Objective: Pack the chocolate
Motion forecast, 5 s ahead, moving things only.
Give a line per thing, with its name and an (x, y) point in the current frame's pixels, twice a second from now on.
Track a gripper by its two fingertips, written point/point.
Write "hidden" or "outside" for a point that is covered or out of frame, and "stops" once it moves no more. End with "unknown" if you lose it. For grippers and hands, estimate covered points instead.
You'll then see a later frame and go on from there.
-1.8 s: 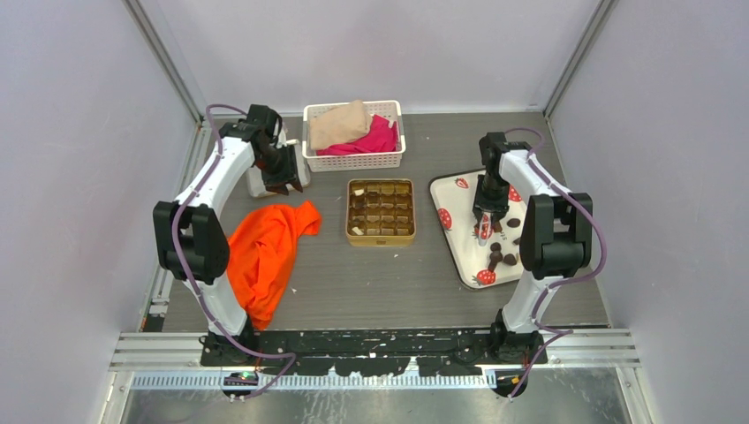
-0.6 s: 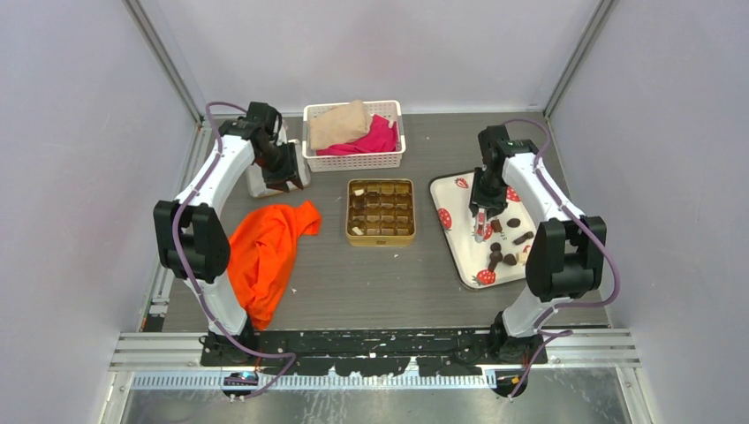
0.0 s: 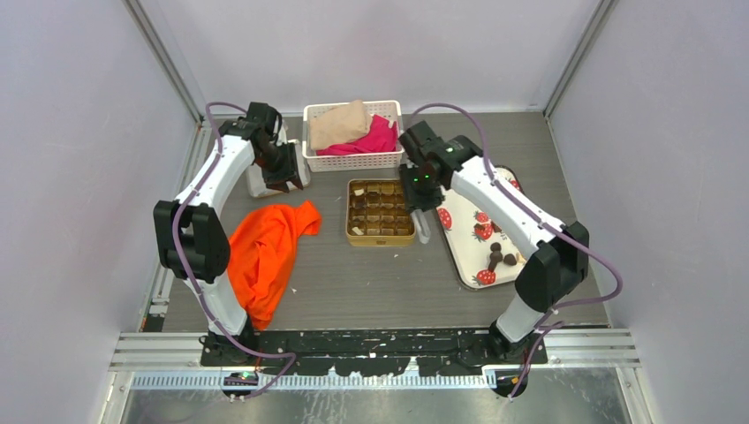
metal tongs: (418, 220) (407, 226) (396, 232) (389, 236) (388, 235) (403, 236) (438, 243) (474, 251) stops
robot's right gripper: (409, 212)/(420, 210) (379, 230)/(390, 228) (381, 232)/(391, 230) (382, 234)/(392, 232) (380, 234)/(394, 231) (394, 218)/(402, 217) (478, 241)/(486, 245) (470, 253)/(481, 258) (467, 255)/(480, 261) (464, 254)/(478, 259) (462, 249)/(475, 253)

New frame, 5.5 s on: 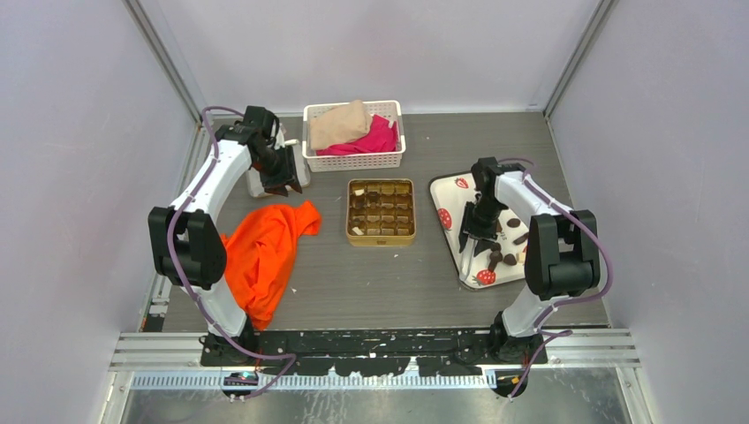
metal tongs: (470, 253) (470, 250) (470, 248) (467, 243) (439, 240) (394, 256) (391, 255) (390, 254) (420, 251) (452, 247) (478, 250)
robot's right gripper: (462, 251)/(474, 254) (462, 250)/(473, 253) (461, 247)/(472, 250) (462, 242)/(473, 245) (430, 228)/(441, 229) (386, 254)/(397, 252) (383, 254)/(394, 252) (382, 253)/(393, 251) (382, 253)/(393, 251) (403, 228)/(414, 227) (473, 246)/(483, 249)

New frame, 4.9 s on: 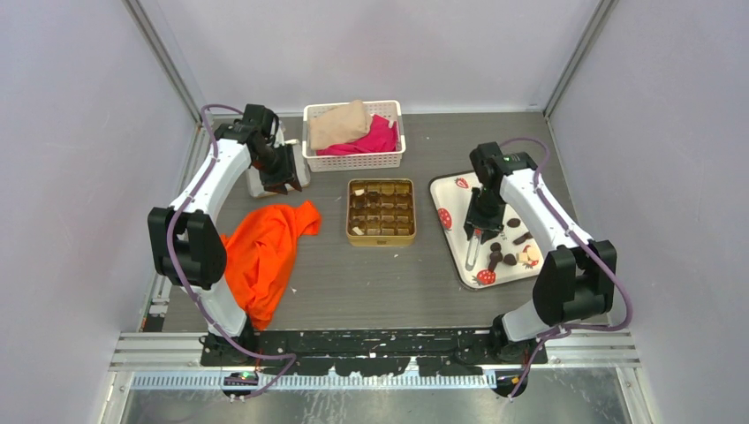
metal tongs: (475, 245) (484, 253) (493, 256) (486, 254) (480, 252) (475, 248) (471, 242) (469, 245) (468, 246) (467, 242) (467, 240)
robot's right gripper: (469, 238)/(480, 241) (472, 250)/(482, 254) (485, 254)/(495, 259) (483, 250)/(495, 256) (473, 247)/(484, 253) (466, 245)/(477, 251) (462, 240)/(474, 244) (462, 247)/(475, 250) (454, 247)/(466, 250) (453, 242)/(466, 245) (461, 240)/(475, 243)

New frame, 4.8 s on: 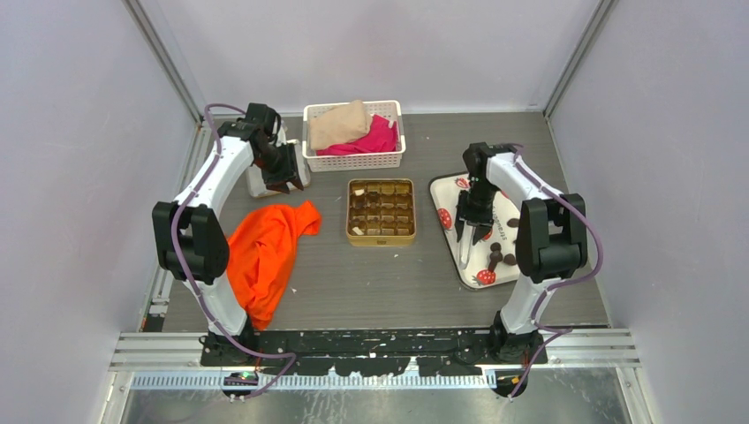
metal tongs: (467, 240) (467, 240) (467, 239) (469, 241) (471, 242) (473, 243) (472, 242) (469, 241) (439, 248) (405, 264) (401, 264)
robot's right gripper: (460, 241)/(473, 243) (459, 233)/(472, 236) (459, 238)/(473, 241) (461, 237)/(475, 239) (465, 244)/(479, 245) (465, 245)/(480, 247) (468, 243)/(473, 244) (466, 241)/(475, 242) (431, 239)/(441, 238) (394, 262)/(403, 259) (391, 265)/(400, 261)

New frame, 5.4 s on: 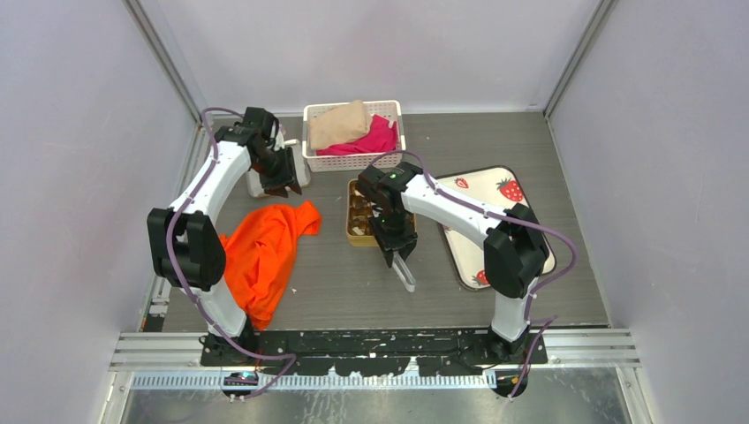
metal tongs: (398, 265) (398, 259) (421, 237) (470, 247) (482, 263) (482, 277) (481, 290) (481, 289) (475, 272) (429, 236) (399, 218)
robot's right gripper: (390, 265)/(401, 261) (390, 262)/(403, 257) (409, 227)/(421, 225) (474, 238)/(484, 242) (476, 264)/(486, 271) (473, 280)/(483, 289) (471, 290)/(483, 299) (474, 288)/(485, 296) (473, 272)/(483, 279) (416, 228)/(427, 231) (392, 217)/(402, 219)

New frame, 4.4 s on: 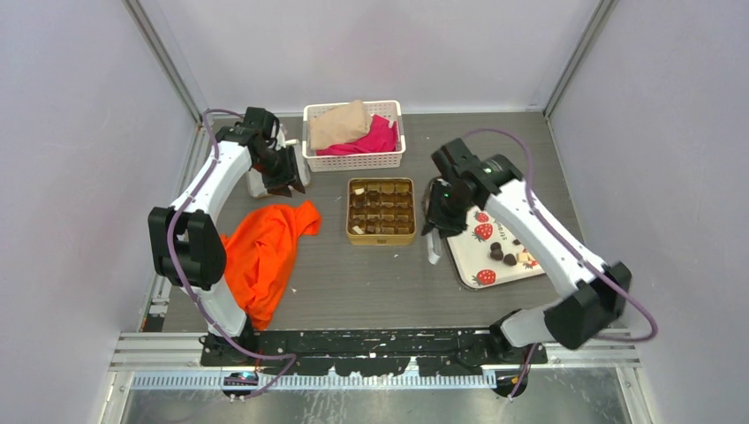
metal tongs: (433, 239) (399, 218) (398, 216) (426, 230) (455, 245) (484, 259) (484, 279) (481, 286) (479, 282) (477, 265) (432, 240)
robot's right gripper: (425, 232)/(437, 235) (392, 218)/(403, 219) (391, 214)/(402, 215) (388, 211)/(402, 213) (405, 201)/(413, 203) (483, 254)/(491, 258) (482, 282)/(492, 288) (471, 281)/(484, 289) (471, 279)/(481, 286) (471, 264)/(481, 271) (417, 230)/(428, 233)

